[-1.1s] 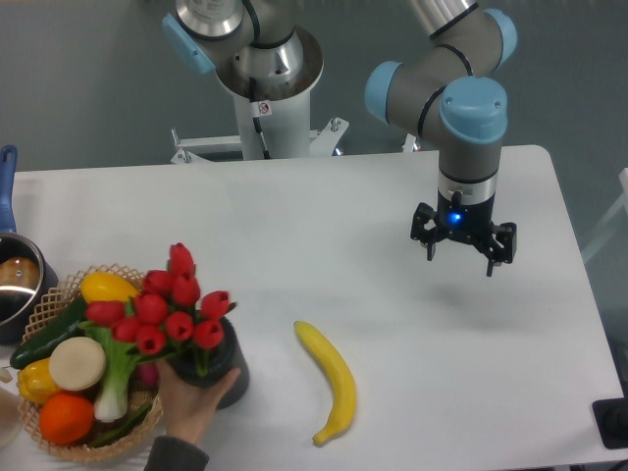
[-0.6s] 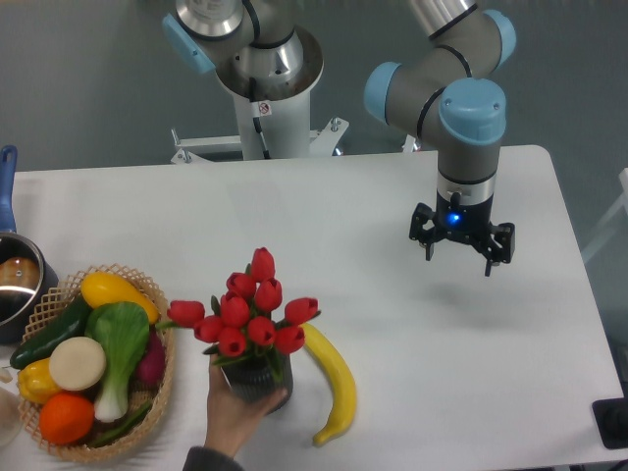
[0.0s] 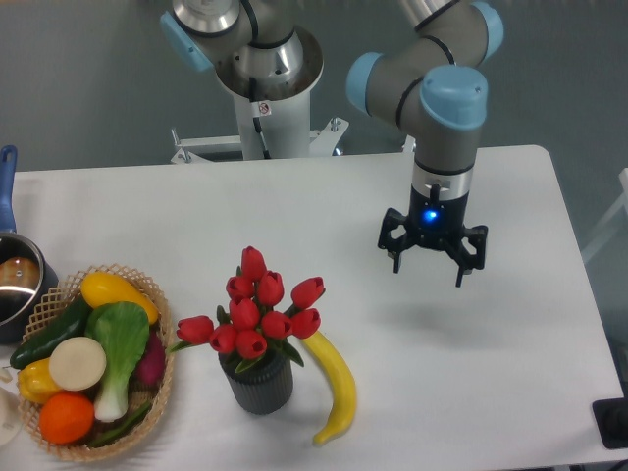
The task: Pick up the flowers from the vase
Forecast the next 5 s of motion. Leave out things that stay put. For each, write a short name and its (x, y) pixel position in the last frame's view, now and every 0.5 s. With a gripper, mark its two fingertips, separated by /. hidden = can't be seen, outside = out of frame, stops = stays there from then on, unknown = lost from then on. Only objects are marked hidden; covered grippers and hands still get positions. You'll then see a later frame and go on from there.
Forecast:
red tulip bouquet: (253, 315) (251, 315) (249, 315) (248, 315) (241, 318) (233, 327) (236, 320) (225, 294) (253, 268) (331, 241) (408, 214)
gripper: (456, 280)/(399, 268) (402, 304)/(347, 284) (326, 318)/(277, 280) (296, 333)/(250, 289) (271, 348)/(228, 301) (254, 342)/(248, 335) (257, 334)/(257, 334) (244, 313)/(244, 313) (233, 290)/(233, 290) (235, 270)/(235, 270) (337, 236)/(337, 236)

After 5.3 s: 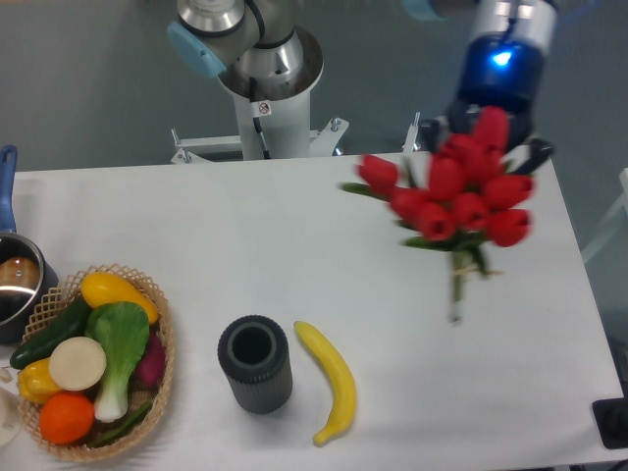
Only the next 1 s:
red tulip bouquet: (451, 199) (490, 223) (528, 247)
gripper: (451, 223)/(451, 223) (536, 236)/(536, 236) (530, 236)/(530, 236)

